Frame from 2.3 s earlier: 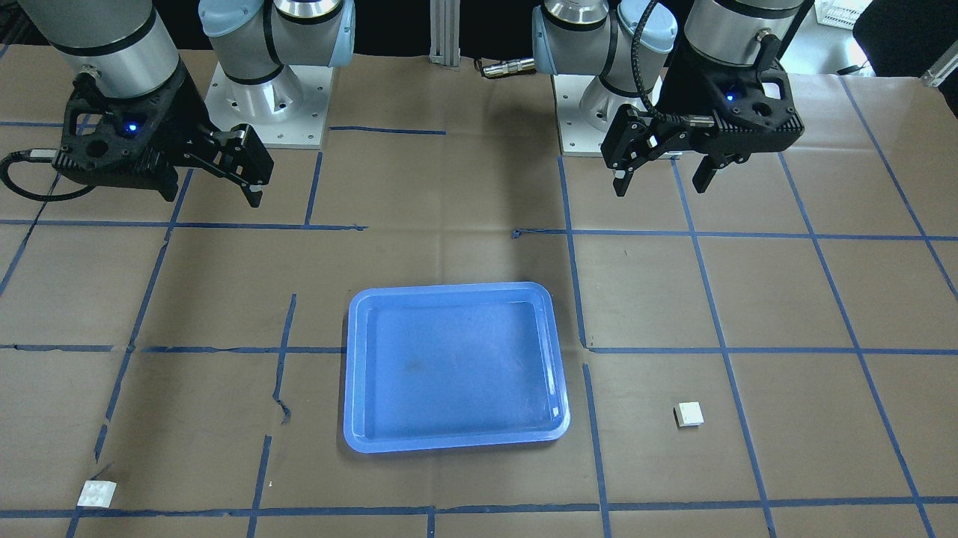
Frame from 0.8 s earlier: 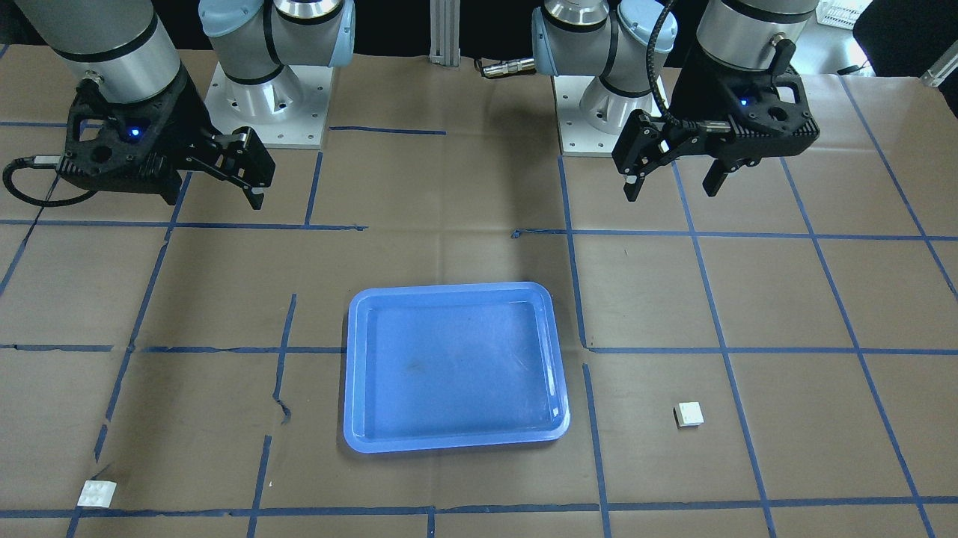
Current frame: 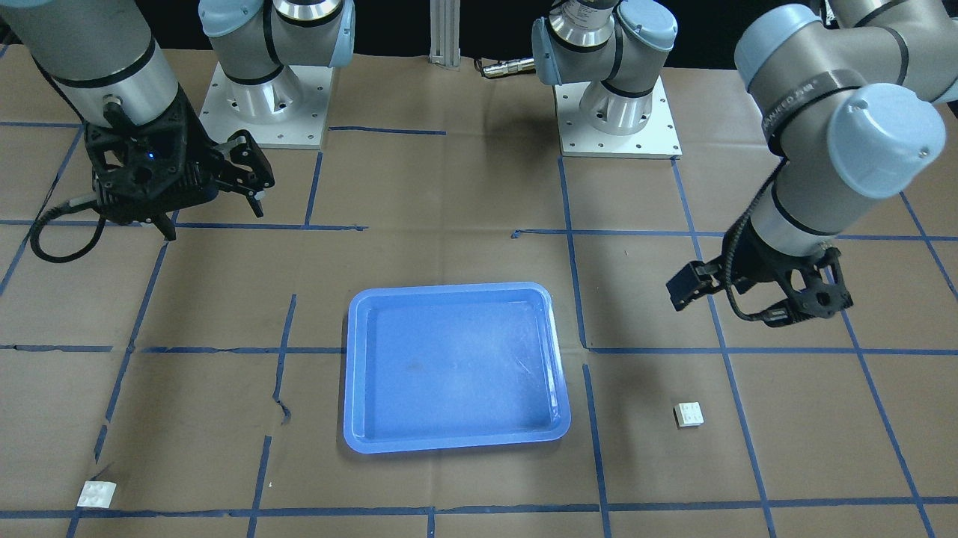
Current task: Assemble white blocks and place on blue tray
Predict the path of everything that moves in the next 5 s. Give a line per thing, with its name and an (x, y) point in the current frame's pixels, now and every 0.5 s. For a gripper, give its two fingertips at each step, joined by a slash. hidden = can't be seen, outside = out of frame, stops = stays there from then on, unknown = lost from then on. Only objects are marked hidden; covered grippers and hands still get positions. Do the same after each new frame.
small white block: (689, 414) (689, 414) (689, 414) (691, 415) (698, 418) (706, 420) (633, 405) (521, 380) (479, 357) (465, 351) (464, 353)
small white block: (97, 493) (97, 493) (97, 493) (97, 493) (97, 493) (97, 493) (98, 491) (99, 489) (95, 486) (89, 459) (82, 418)
robot's left gripper: (743, 307)/(687, 324) (760, 390)/(707, 405) (739, 415)/(690, 428) (728, 413)/(676, 418) (717, 410)/(673, 411) (708, 415)/(687, 415) (661, 421)/(641, 410) (537, 390)/(527, 370) (476, 361)/(474, 341) (470, 363)/(469, 343) (468, 372)/(466, 339)
robot's right gripper: (255, 215)/(177, 242) (207, 241)/(144, 294) (121, 303)/(87, 377) (37, 385)/(19, 464) (46, 428)/(20, 503) (78, 451)/(51, 521) (101, 451)/(79, 518) (109, 454)/(92, 509) (105, 472)/(96, 498) (80, 469)/(70, 496) (68, 417)/(57, 446)

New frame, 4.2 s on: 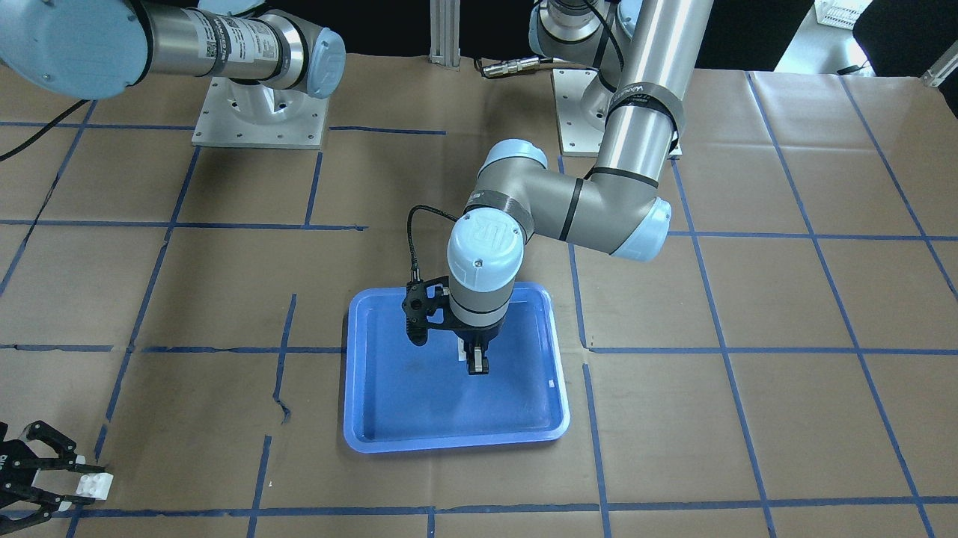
small white block: (94, 486) (87, 445) (79, 405) (159, 374) (238, 342) (302, 338) (356, 348) (411, 357) (434, 358) (442, 355) (449, 351)
robot's left gripper: (472, 360)/(471, 340) (469, 365)/(468, 345) (469, 374)/(466, 330) (490, 334)/(483, 277) (565, 277)/(530, 222) (653, 242)/(588, 207) (707, 205)/(634, 195) (716, 190)/(644, 191) stops
robot's right gripper: (100, 473)/(92, 499) (69, 457)/(58, 485) (86, 394)/(77, 423) (179, 326)/(175, 352) (255, 316)/(251, 340) (355, 325)/(352, 348) (421, 339)/(418, 361) (432, 349)/(430, 370) (440, 346)/(439, 365) (444, 342)/(443, 362) (451, 339)/(451, 358)

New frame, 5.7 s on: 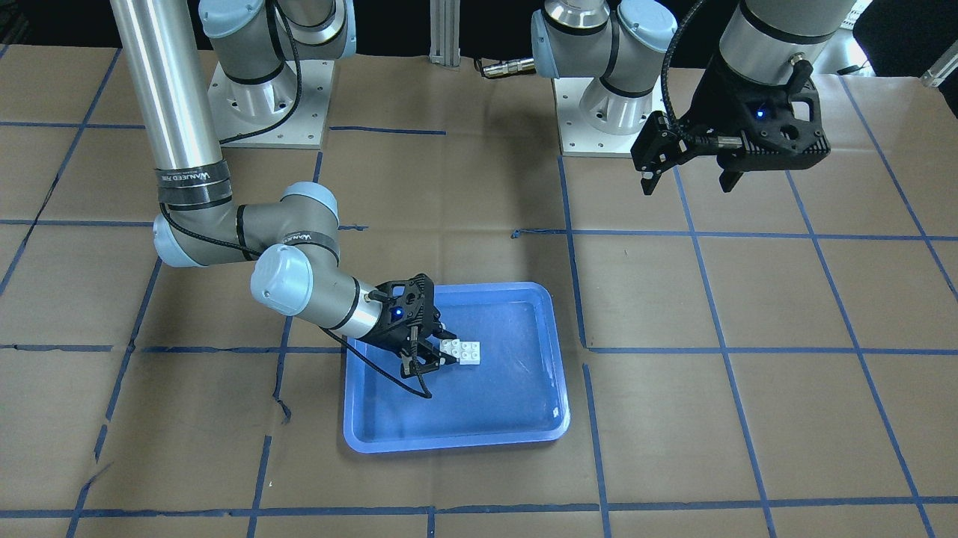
robot's left gripper: (719, 188)/(647, 190) (719, 188)/(647, 190) (719, 188)/(648, 190) (719, 188)/(648, 190) (721, 188)/(649, 190) (734, 194)/(662, 197) stops
robot's right gripper: (453, 340)/(452, 359) (453, 340)/(452, 360) (453, 340)/(452, 360) (454, 343)/(453, 362) (454, 343)/(453, 363) (454, 342)/(452, 364) (453, 334)/(449, 375) (446, 337)/(431, 391) (412, 315)/(375, 366) (333, 292)/(270, 324) (289, 245)/(214, 252)

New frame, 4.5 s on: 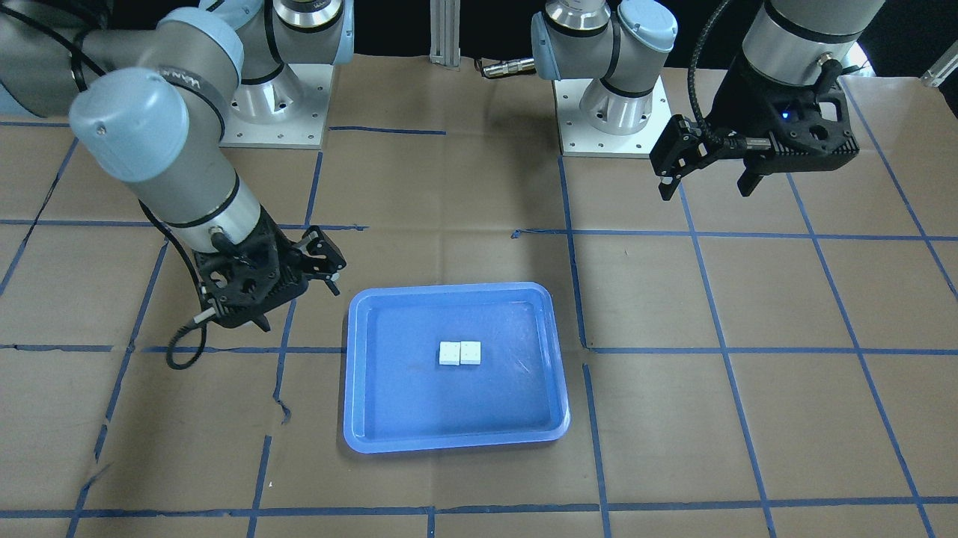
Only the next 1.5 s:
robot's right gripper: (333, 292)/(270, 324) (289, 245)/(214, 252) (265, 199)/(186, 197) (264, 195)/(186, 192)

